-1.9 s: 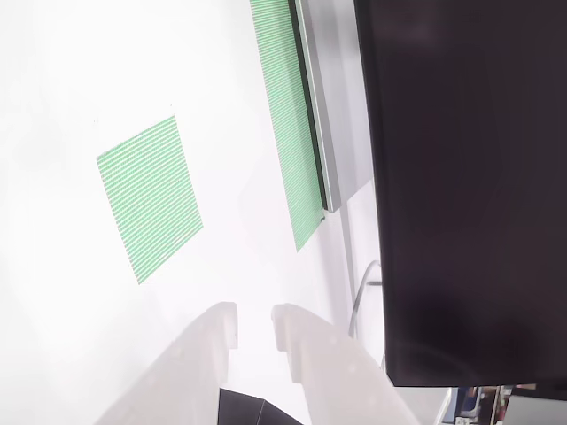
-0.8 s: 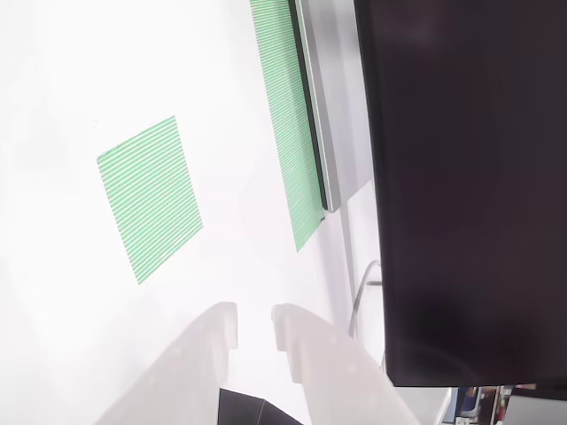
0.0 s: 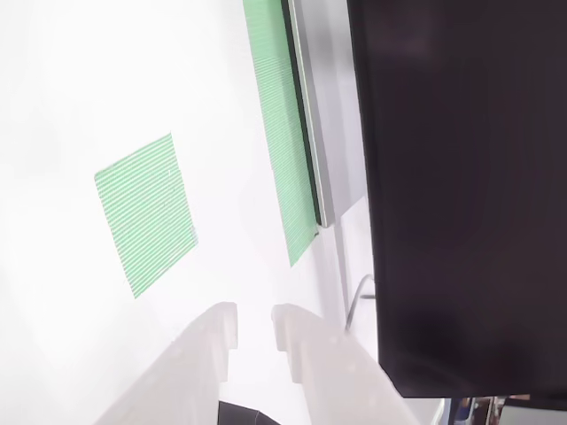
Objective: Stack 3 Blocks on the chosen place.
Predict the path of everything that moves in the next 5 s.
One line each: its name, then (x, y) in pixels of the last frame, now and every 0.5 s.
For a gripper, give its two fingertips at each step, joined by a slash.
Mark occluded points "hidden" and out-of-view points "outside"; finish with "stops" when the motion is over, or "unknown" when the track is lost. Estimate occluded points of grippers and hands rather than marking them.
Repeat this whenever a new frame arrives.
smooth black cube: hidden hidden hidden hidden hidden (257, 119) (277, 214) (343, 236) (375, 266) (360, 290) (353, 289)
white gripper: (230, 304)/(278, 305) (230, 304)/(278, 304) (230, 302)/(281, 303) (230, 301)/(298, 300) (230, 302)/(299, 300) (230, 302)/(317, 299) (230, 302)/(371, 298) (230, 302)/(449, 300) (230, 302)/(493, 302) (230, 302)/(485, 301) (229, 302)/(476, 300)

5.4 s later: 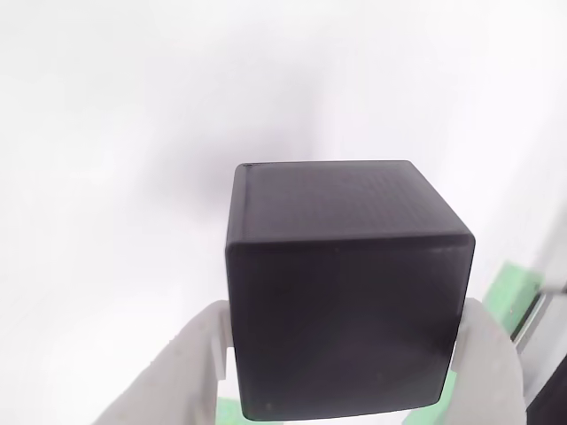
smooth black cube: (347, 289) (347, 289) (347, 289) (347, 288) (347, 288) (366, 259) (413, 183) (460, 108) (532, 42) (565, 15) (565, 7)
black cube with seam: hidden hidden (257, 423) (256, 423) (257, 423) (260, 407) (264, 361) (269, 316) (327, 287) (361, 303) (353, 317)
smooth black cube: hidden hidden hidden hidden hidden hidden hidden (4, 321) (10, 299) (5, 308) (8, 333)
white gripper: (229, 302)/(468, 299) (229, 302)/(468, 299) (229, 302)/(468, 299) (229, 302)/(468, 299) (229, 302)/(468, 299) (229, 302)/(474, 300) (229, 302)/(490, 302) (230, 302)/(506, 304) (230, 302)/(512, 305) (230, 302)/(512, 305) (227, 302)/(494, 302)

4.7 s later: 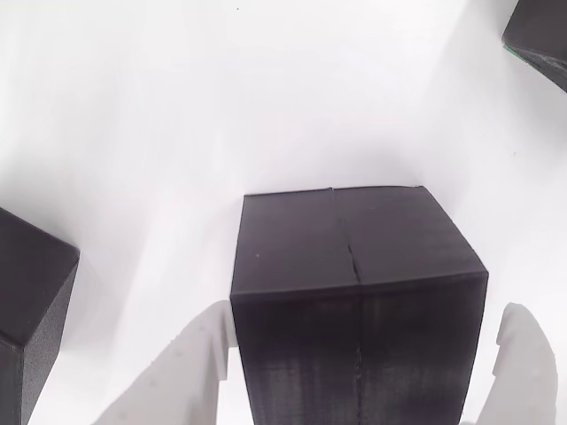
smooth black cube: (565, 13) (565, 2) (397, 0) (333, 133) (338, 199) (346, 222) (338, 245) (318, 234) (315, 232) (312, 235) (306, 203)
black cube with seam: (359, 319) (349, 315) (347, 314) (347, 314) (347, 315) (347, 317) (347, 317) (347, 318) (354, 321) (350, 321) (347, 272)
smooth black cube: (0, 323) (13, 340) (14, 366) (37, 407) (60, 423) hidden hidden hidden hidden hidden hidden
white gripper: (229, 302)/(512, 305) (225, 302)/(482, 300) (224, 302)/(476, 299) (224, 302)/(476, 299) (224, 302)/(476, 299) (224, 302)/(476, 299) (224, 302)/(476, 299) (224, 302)/(476, 299) (227, 302)/(496, 302) (230, 302)/(513, 305) (230, 302)/(517, 305)

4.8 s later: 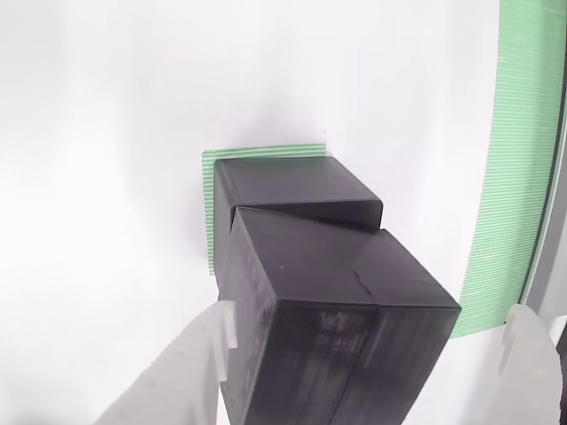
smooth black cube: (296, 248) (322, 136) (565, 155) hidden hidden hidden hidden (540, 35) (454, 76) (347, 127) (257, 170)
black cube with seam: (331, 326) (370, 190) hidden hidden hidden hidden hidden (565, 89) (488, 128) (389, 177) (307, 218)
smooth black cube: hidden (0, 344) (146, 202) (328, 263) (376, 305) (351, 316) (346, 315) (346, 315) (346, 318) (346, 323) (346, 326)
white gripper: (230, 302)/(517, 305) (230, 302)/(517, 305) (230, 303)/(518, 306) (230, 303)/(520, 306) (229, 303)/(509, 305) (226, 302)/(485, 302) (225, 302)/(473, 300) stops

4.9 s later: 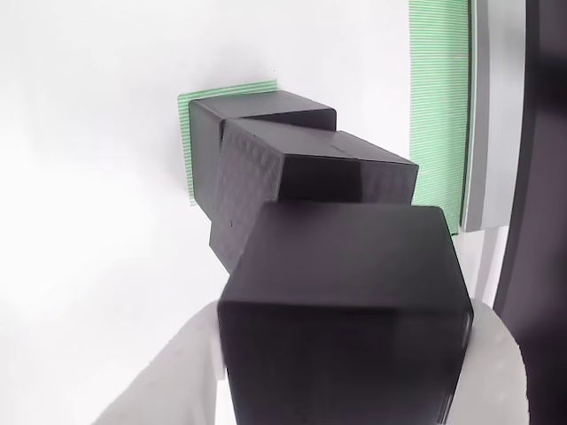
smooth black cube: (260, 168) (242, 177) (229, 182) (230, 181) (241, 174) (235, 163) (232, 159) (224, 159) (158, 157) (46, 157) (54, 200)
black cube with seam: (310, 217) (297, 222) (288, 227) (290, 228) (302, 221) (299, 208) (297, 204) (288, 204) (216, 189) (104, 174) (129, 211)
smooth black cube: (346, 326) (346, 327) (346, 328) (346, 328) (346, 328) (347, 328) (358, 327) (364, 321) (291, 278) (179, 232) (230, 259)
white gripper: (225, 302)/(473, 300) (225, 302)/(473, 300) (225, 302)/(473, 300) (225, 302)/(473, 300) (225, 302)/(473, 300) (226, 302)/(476, 300) (229, 302)/(488, 301) (230, 302)/(499, 302) (230, 302)/(469, 299) (230, 303)/(325, 301) (230, 303)/(281, 303)

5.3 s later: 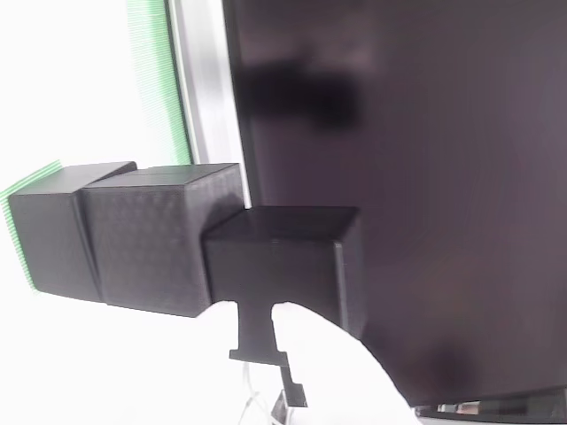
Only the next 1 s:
smooth black cube: (78, 231) (241, 225) (227, 230)
black cube with seam: (164, 239) (365, 245) (353, 248)
smooth black cube: (285, 283) (507, 304) (494, 304)

